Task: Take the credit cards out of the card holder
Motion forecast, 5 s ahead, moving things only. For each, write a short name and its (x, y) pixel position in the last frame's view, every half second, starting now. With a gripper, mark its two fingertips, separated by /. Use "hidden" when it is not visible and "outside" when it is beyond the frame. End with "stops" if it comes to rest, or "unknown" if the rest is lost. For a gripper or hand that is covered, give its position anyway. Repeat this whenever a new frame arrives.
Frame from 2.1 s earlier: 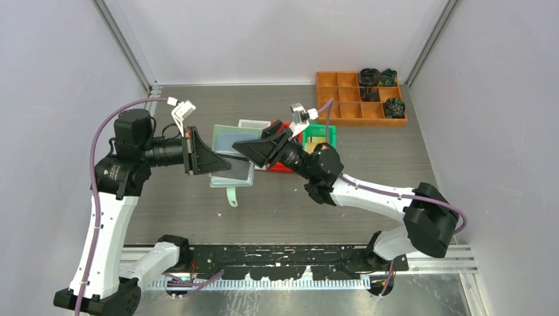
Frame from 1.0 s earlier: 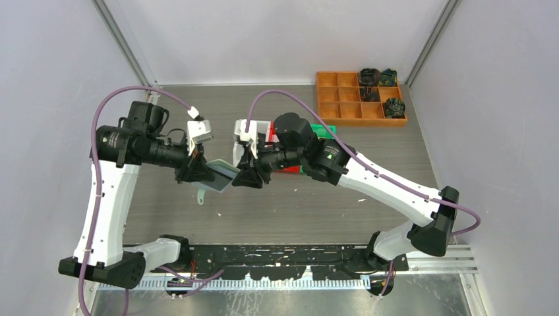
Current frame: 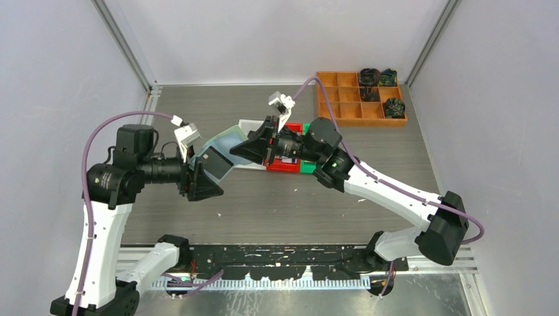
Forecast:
pale green card holder: (220, 154) (225, 151) (227, 155) (230, 165) (233, 172) (237, 175) (241, 160) (246, 158) (246, 158) (241, 161) (238, 161)
black credit card: (216, 163) (217, 159) (217, 163) (219, 166) (220, 171) (222, 173) (231, 156) (237, 155) (235, 155) (230, 157) (226, 157)
robot's left gripper: (217, 177)/(224, 189) (222, 168)/(224, 173) (221, 171)/(223, 173) (216, 174)/(217, 177) (218, 181)/(219, 185) (217, 173)/(220, 191) (214, 164)/(224, 187) (222, 154)/(226, 166) (225, 148)/(227, 153) (225, 149)/(227, 156) (226, 154)/(226, 156)
robot's right gripper: (230, 149)/(231, 148) (236, 146)/(236, 145) (240, 149)/(242, 144) (243, 149)/(251, 134) (232, 170)/(236, 149) (230, 166)/(230, 165) (245, 152)/(245, 151) (252, 149)/(252, 149) (248, 151)/(248, 150) (243, 152)/(243, 152) (241, 154)/(239, 149)

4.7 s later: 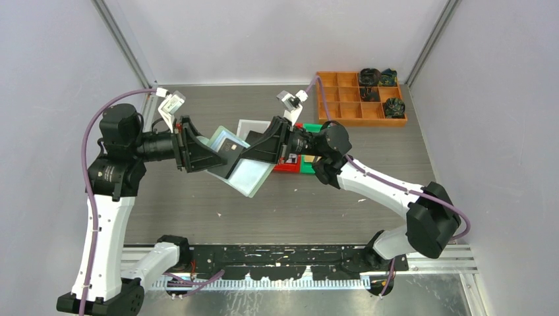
pale green card holder: (239, 161) (236, 160) (226, 153) (226, 148) (226, 143) (225, 145) (227, 144) (229, 145) stops
black credit card: (227, 158) (225, 155) (219, 149) (220, 145) (221, 141) (223, 144) (225, 144) (227, 144) (231, 148) (236, 152) (238, 154)
robot's left gripper: (226, 153)/(227, 159) (223, 152)/(224, 153) (217, 146)/(219, 147) (217, 144)/(219, 145) (221, 139)/(223, 140) (224, 142)/(225, 144) stops
robot's right gripper: (240, 153)/(240, 153) (251, 140)/(250, 134) (239, 143)/(239, 140) (227, 150)/(227, 152) (228, 145)/(226, 146) (228, 146)/(227, 147) (232, 148)/(231, 148) (233, 148)/(233, 148) (238, 152)/(238, 152) (240, 154)/(240, 154) (246, 157)/(246, 157)

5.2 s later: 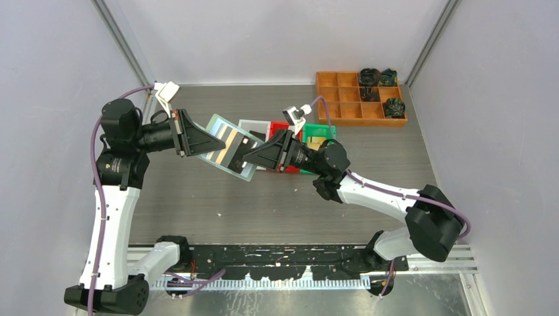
pale green card holder: (230, 148) (228, 147) (221, 154) (209, 177) (200, 193) hidden (199, 195) stops
black credit card: (238, 153) (244, 152) (261, 147) (258, 145) stops
robot's left gripper: (225, 143)/(225, 143) (223, 143)/(224, 144) (213, 152)/(215, 153) (199, 184)/(200, 186) (195, 173)/(201, 187) (201, 193)/(206, 207) (205, 194)/(213, 210) (199, 174)/(214, 193) (177, 166)/(199, 172) (181, 164)/(202, 162) (186, 162)/(208, 162)
robot's right gripper: (243, 156)/(241, 155) (239, 154)/(238, 154) (273, 141)/(273, 141) (262, 138)/(262, 138) (255, 137)/(256, 138) (256, 139)/(257, 139) (260, 130)/(265, 130) (273, 135)/(294, 133) (359, 147)/(383, 159) (384, 154)/(405, 169) (365, 152)/(388, 162)

